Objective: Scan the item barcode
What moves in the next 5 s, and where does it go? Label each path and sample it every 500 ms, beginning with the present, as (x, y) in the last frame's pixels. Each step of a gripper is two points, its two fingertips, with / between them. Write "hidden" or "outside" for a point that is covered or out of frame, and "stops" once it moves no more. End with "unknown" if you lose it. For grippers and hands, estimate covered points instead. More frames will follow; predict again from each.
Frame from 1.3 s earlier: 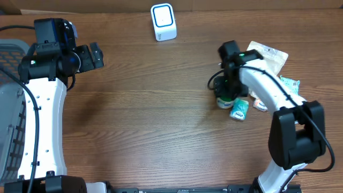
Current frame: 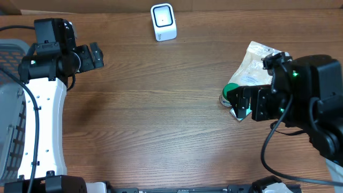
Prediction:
robot's left gripper: (69, 64)/(98, 55) (69, 64)/(98, 55) (69, 64)/(98, 55) (69, 64)/(98, 55) (69, 64)/(98, 55) (69, 64)/(98, 55) (67, 63)/(97, 55) (41, 70)/(81, 62) (76, 95)/(110, 94) (90, 107)/(119, 106) (92, 113)/(120, 112)
robot's right gripper: (230, 96)/(262, 92) (226, 108)/(253, 101) (229, 110)/(255, 98) (232, 113)/(257, 107) stops

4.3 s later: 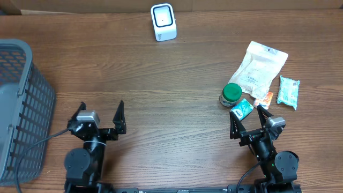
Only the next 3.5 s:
robot's left gripper: (87, 104)/(117, 103) (93, 113)/(120, 112) stops

